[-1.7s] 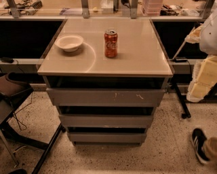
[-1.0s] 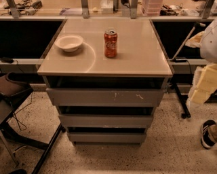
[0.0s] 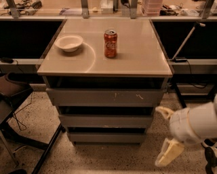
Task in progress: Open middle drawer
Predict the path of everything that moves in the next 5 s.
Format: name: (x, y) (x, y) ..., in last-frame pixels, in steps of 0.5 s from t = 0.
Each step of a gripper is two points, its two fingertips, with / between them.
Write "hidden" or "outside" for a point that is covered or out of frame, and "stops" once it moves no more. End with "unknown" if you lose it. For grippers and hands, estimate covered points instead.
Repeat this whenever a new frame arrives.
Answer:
robot gripper: (156, 108)/(158, 165) (146, 136)/(144, 172) (138, 134)/(134, 168) (132, 117)/(124, 154) (130, 109)/(120, 144) (136, 108)/(124, 139) (138, 107)/(124, 134) (138, 106)/(124, 130) (139, 108)/(124, 133) (140, 110)/(125, 135) (139, 111)/(127, 130)

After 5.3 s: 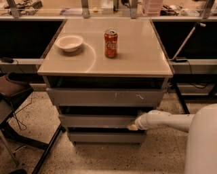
grey drawer: (106, 112) (106, 114) (106, 115) (106, 117) (106, 121) (106, 122) (106, 123) (105, 126) (105, 127) (105, 128) (105, 129)
robot gripper: (139, 111)/(128, 127) (138, 114)/(130, 125) (138, 115)/(130, 126) (137, 119)/(131, 129) (137, 124)/(131, 135) (137, 126)/(132, 137) (137, 128)/(132, 139) (137, 132)/(132, 144) (137, 134)/(133, 146) (138, 136)/(133, 148) (138, 138)/(134, 150)

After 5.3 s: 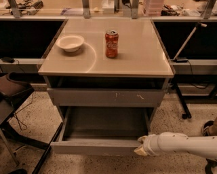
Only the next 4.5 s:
grey drawer: (105, 130) (105, 131) (105, 132) (105, 133) (105, 135) (105, 136) (105, 137) (105, 138) stops
robot gripper: (138, 139)/(134, 151) (139, 141)/(135, 153) (139, 143)/(135, 155) (139, 145)/(135, 157) (140, 147)/(136, 159) (140, 149)/(137, 162) (140, 151)/(136, 164) (140, 153)/(137, 166) stops

